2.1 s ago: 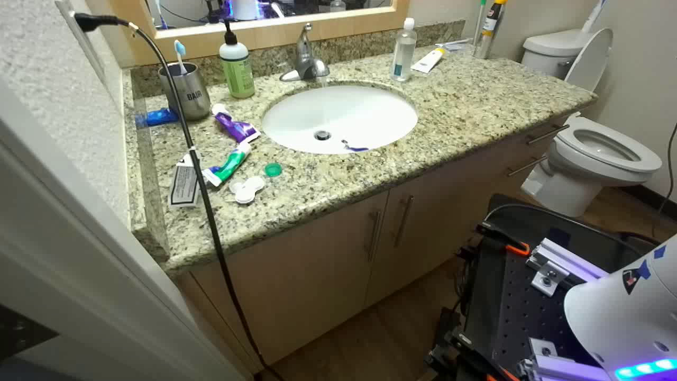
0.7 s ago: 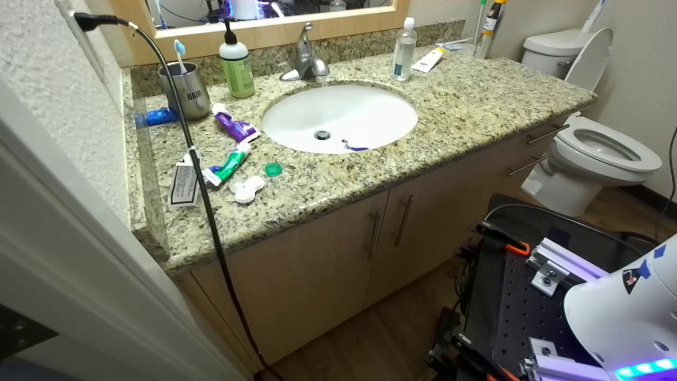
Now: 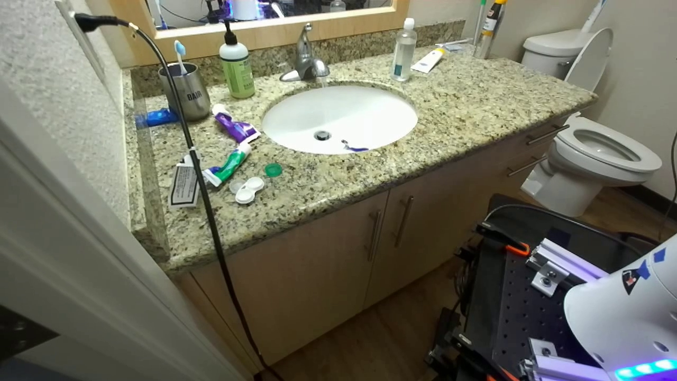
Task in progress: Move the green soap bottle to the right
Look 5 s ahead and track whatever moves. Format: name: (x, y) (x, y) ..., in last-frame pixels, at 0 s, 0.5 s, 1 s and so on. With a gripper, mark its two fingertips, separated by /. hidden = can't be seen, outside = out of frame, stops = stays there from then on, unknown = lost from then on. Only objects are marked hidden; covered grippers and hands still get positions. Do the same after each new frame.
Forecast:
robot gripper: outside outside outside outside outside outside outside outside (197, 10)/(237, 6) (206, 22)/(246, 18) (209, 31)/(248, 27)

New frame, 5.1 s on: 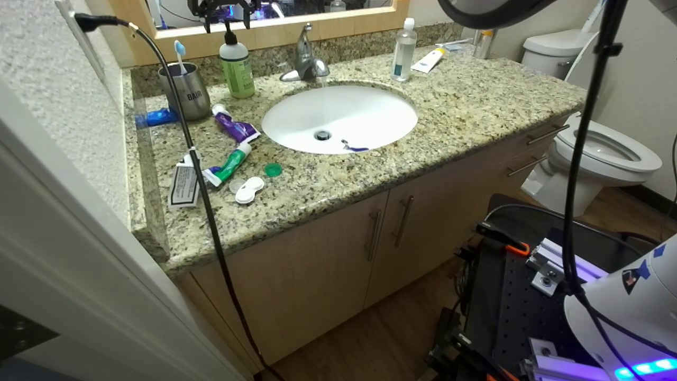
green soap bottle: (237, 66) (237, 66) (237, 66) (238, 66) (235, 65) (232, 65) hidden hidden hidden (355, 4) (356, 24)
robot gripper: (208, 33)/(248, 29) (212, 37)/(250, 33) (214, 39)/(251, 34) (221, 40)/(243, 38) (224, 41)/(235, 40) (220, 40)/(232, 39) outside outside outside outside (355, 2)/(364, 1)

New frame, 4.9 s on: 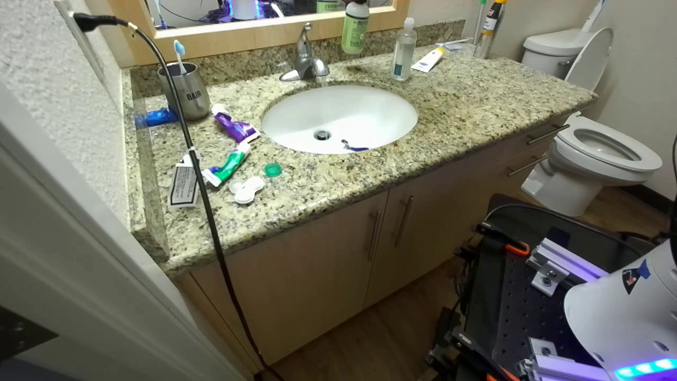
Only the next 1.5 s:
green soap bottle: (355, 23) (358, 31) (361, 39) (363, 45)

